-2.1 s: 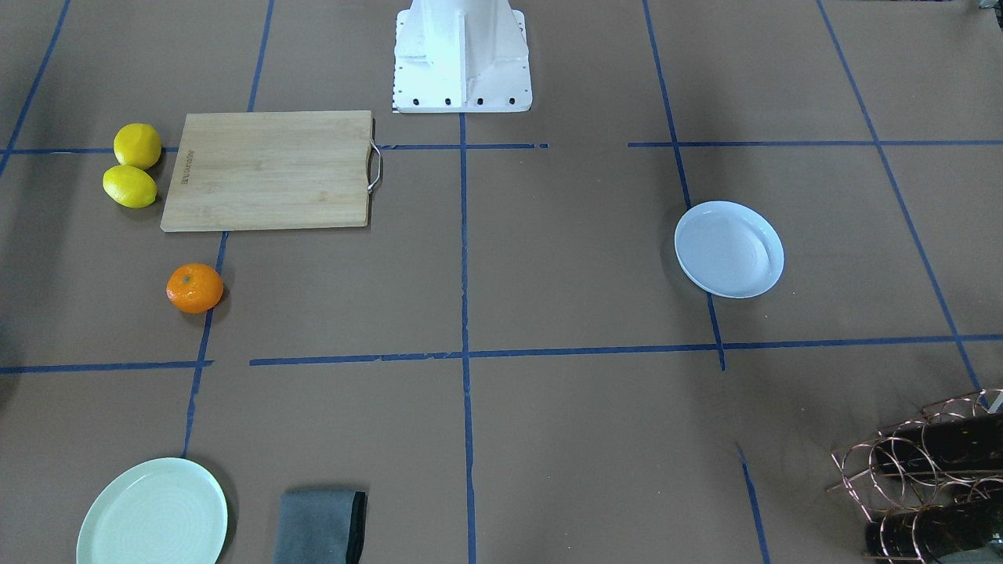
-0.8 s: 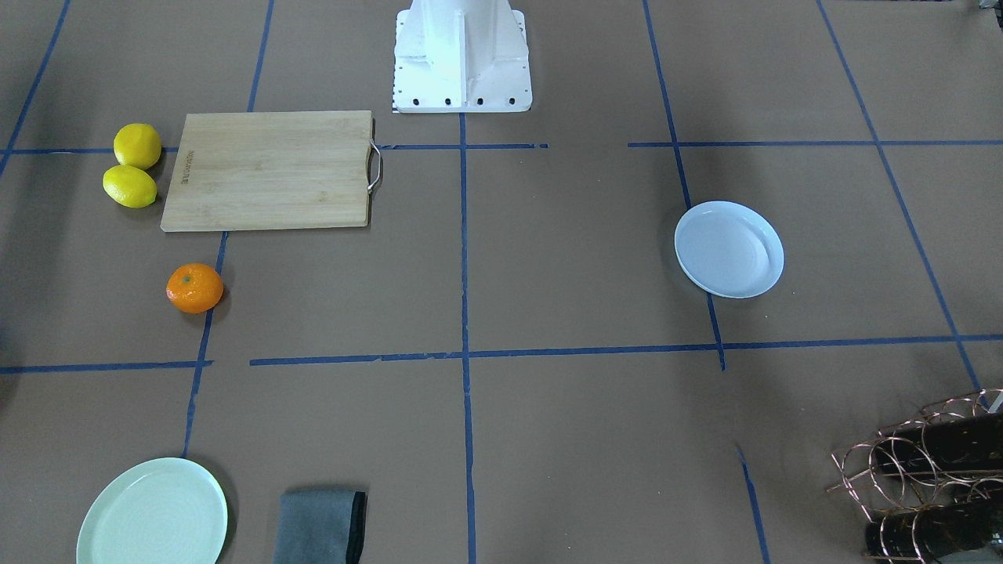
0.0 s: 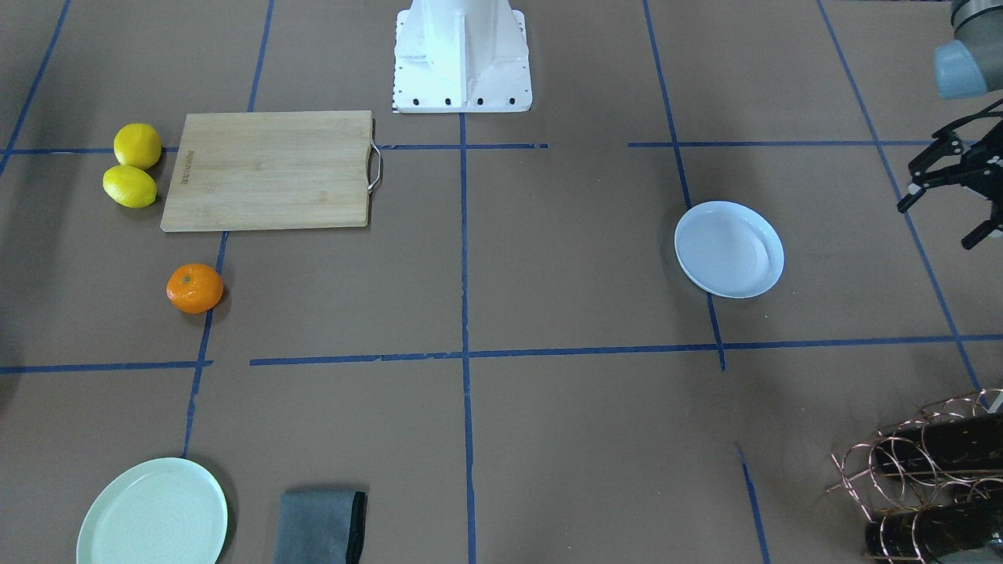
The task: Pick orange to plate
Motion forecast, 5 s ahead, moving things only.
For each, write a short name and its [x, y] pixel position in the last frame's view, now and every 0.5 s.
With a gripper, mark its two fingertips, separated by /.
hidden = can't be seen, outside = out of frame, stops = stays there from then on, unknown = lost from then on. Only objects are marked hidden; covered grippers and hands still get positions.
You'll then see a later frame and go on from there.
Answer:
pale blue plate: [729, 249] [729, 249] [728, 249] [725, 248] [721, 248] [646, 252] [559, 257] [497, 264] [481, 275] [464, 285] [462, 287]
robot's left gripper: [939, 253]/[881, 224] [859, 258]/[815, 246] [801, 257]/[773, 253] [792, 259]/[766, 256] [770, 257]/[764, 256] [736, 243]/[735, 242] [645, 254]/[644, 254] [536, 281]/[534, 281] [516, 293]/[515, 293] [548, 292]/[507, 280] [720, 274]/[658, 253]

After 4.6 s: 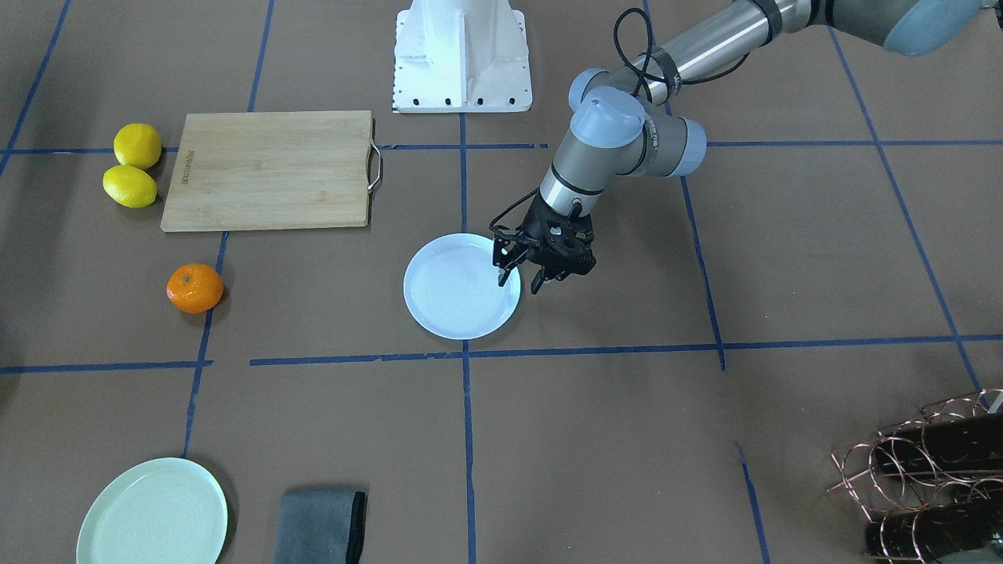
orange: [194, 288] [194, 288] [194, 288] [194, 288] [194, 288] [194, 288] [194, 288] [197, 289] [204, 290] [229, 291] [349, 290]
robot's left gripper: [560, 291]/[513, 277] [754, 273]/[690, 251] outside/[963, 239] outside outside stops
robot's right gripper: outside outside outside outside [40, 232]/outside [170, 266]/[101, 279] [212, 283]/[147, 294] [215, 291]/[151, 301] [212, 297]/[148, 306] [255, 300]/[203, 310] [402, 295]/[351, 301]

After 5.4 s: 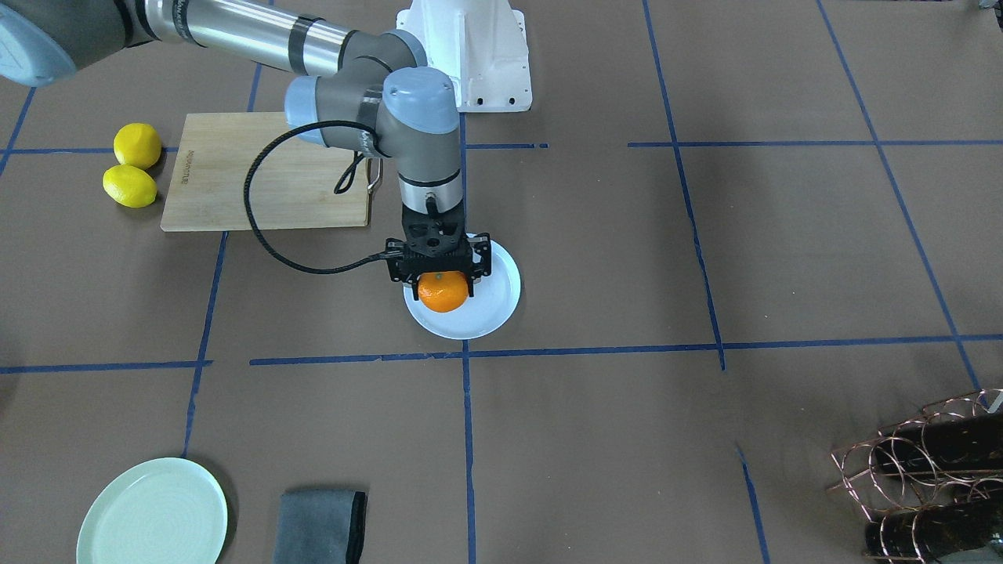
robot's right gripper: [476, 301]/[428, 304] [477, 300]/[431, 300] [494, 292]/[439, 292] [451, 309]/[388, 315] [205, 361]/[120, 389] outside outside outside outside outside outside

